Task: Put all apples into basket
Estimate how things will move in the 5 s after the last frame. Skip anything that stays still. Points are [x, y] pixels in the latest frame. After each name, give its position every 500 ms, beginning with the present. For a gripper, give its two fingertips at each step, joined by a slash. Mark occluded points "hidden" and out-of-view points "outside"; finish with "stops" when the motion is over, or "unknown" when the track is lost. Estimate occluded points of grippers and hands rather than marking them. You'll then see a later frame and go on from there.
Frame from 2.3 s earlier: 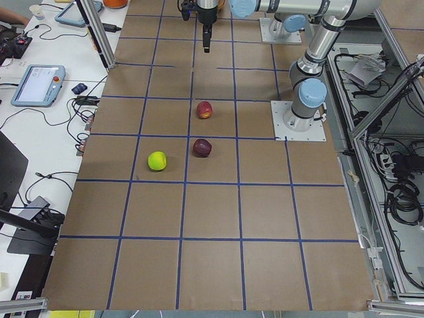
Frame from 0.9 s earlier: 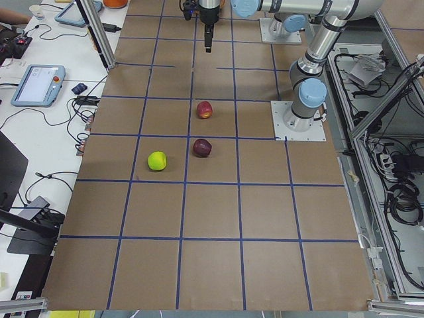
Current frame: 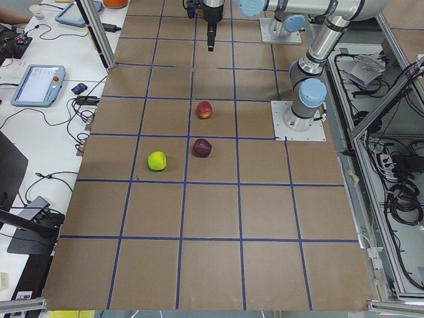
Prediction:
red-yellow apple: [205, 110] [205, 110] [205, 110] [205, 110] [205, 110] [205, 110] [205, 110] [205, 110] [204, 104] [199, 82] [196, 64]
robot's left gripper: [210, 51]/[212, 38] [199, 64]/[200, 51] [194, 79]/[195, 66] [196, 86]/[196, 72] [200, 105]/[199, 91] [203, 109]/[198, 95] [202, 106]/[198, 92] [206, 115]/[203, 102] [208, 116]/[205, 105] [197, 91]/[194, 82] [201, 67]/[199, 58]

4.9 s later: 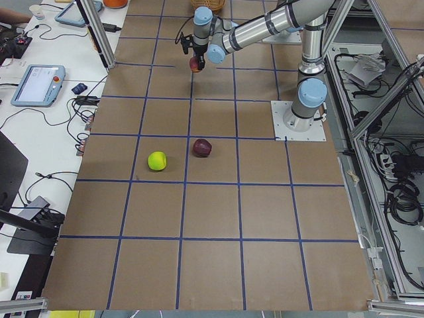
dark red apple: [202, 148] [202, 148] [202, 148] [202, 148] [202, 148] [202, 148] [202, 148] [202, 146] [203, 143] [203, 141] [203, 128]
robot's left gripper: [200, 69]/[198, 60] [202, 65]/[199, 56] [192, 64]/[191, 51] [184, 93]/[185, 78] [194, 136]/[198, 119] [206, 156]/[212, 139] [205, 155]/[210, 138] [201, 153]/[204, 136] [195, 153]/[199, 138] [195, 147]/[198, 134] [196, 128]/[197, 116]
robot's right gripper: outside outside outside outside outside [200, 11]/[200, 2] [193, 42]/[192, 32] [195, 59]/[193, 50] [196, 66]/[194, 57] [198, 69]/[196, 60] [199, 70]/[197, 62]

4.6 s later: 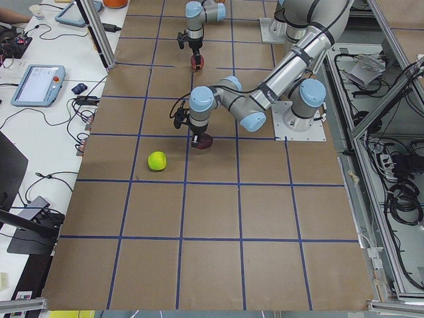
red-yellow apple: [197, 62] [195, 56] [193, 51] hidden hidden hidden hidden hidden hidden hidden hidden
dark red apple: [203, 140] [203, 125] [202, 109] [201, 91] [200, 73] [200, 67] stops
robot's left gripper: [195, 145]/[198, 133] [196, 124]/[196, 112] [196, 115]/[196, 103] [194, 92]/[192, 81] [199, 74]/[196, 64] [196, 70]/[191, 59] [182, 66]/[177, 52] [172, 110]/[174, 94] [168, 155]/[174, 138] [158, 169]/[162, 151] [152, 163]/[156, 146]
robot's right gripper: [198, 69]/[196, 60] [199, 70]/[197, 62] [194, 58]/[193, 52] [189, 17]/[190, 11] outside outside outside outside [199, 4]/outside [197, 38]/[197, 30] [200, 62]/[201, 54]

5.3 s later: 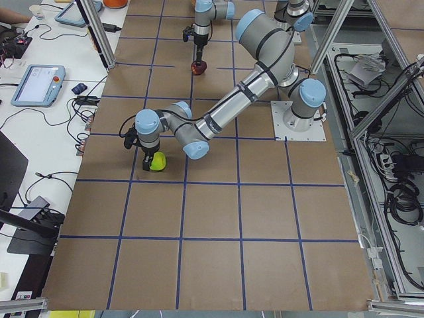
green apple: [157, 161] [157, 163] [157, 165] [158, 164] [164, 144] [169, 123] [172, 109] [172, 101] [172, 93] [177, 78] [183, 60]
robot's left gripper: [150, 166]/[155, 149] [150, 169]/[155, 152] [154, 174]/[158, 156] [156, 174]/[159, 158] [163, 159]/[166, 143] [170, 129]/[170, 113] [172, 119]/[172, 103] [173, 119]/[172, 103] [172, 110]/[170, 95] [175, 79]/[171, 66] [185, 65]/[181, 54]
robot's right gripper: [199, 67]/[200, 59] [197, 73]/[198, 64] [198, 75]/[199, 68] [200, 78]/[200, 70] [200, 79]/[200, 72] [200, 80]/[199, 73] [199, 79]/[198, 72] [195, 70]/[195, 64] [191, 56]/[192, 50] [189, 16]/[190, 9] outside

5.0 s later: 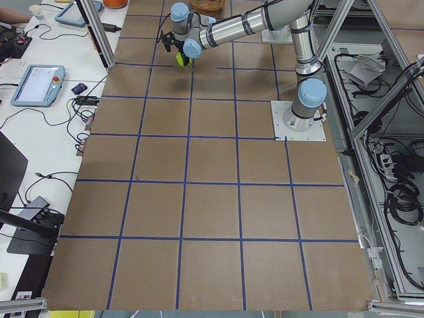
green apple: [184, 59] [184, 64] [184, 69] [184, 71] [184, 69] [183, 67] [182, 67] [182, 67] [182, 67] [181, 64] [180, 60]
robot's left gripper: [185, 65]/[181, 54] [191, 71]/[187, 60] [186, 70]/[183, 59] [186, 71]/[182, 58] [181, 60]/[178, 45] [180, 60]/[181, 45] [180, 50]/[182, 36] [182, 49]/[185, 36] [184, 48]/[187, 34] [186, 49]/[189, 36] [193, 52]/[196, 39]
robot's right gripper: outside outside outside outside [205, 4]/outside [196, 24]/[198, 17] [188, 53]/[189, 45] [186, 65]/[186, 57] [185, 68]/[185, 59] [186, 75]/[184, 66] [185, 69]/[182, 61]

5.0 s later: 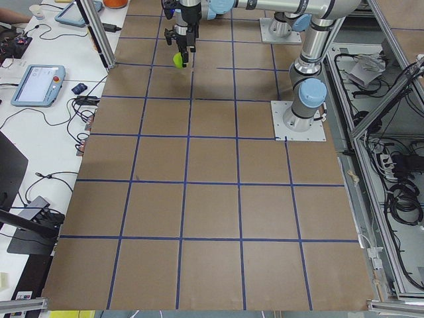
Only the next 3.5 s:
robot's right gripper: [185, 68]/[182, 60] [188, 32]/[187, 24] [201, 10]/[199, 1] outside outside outside outside outside

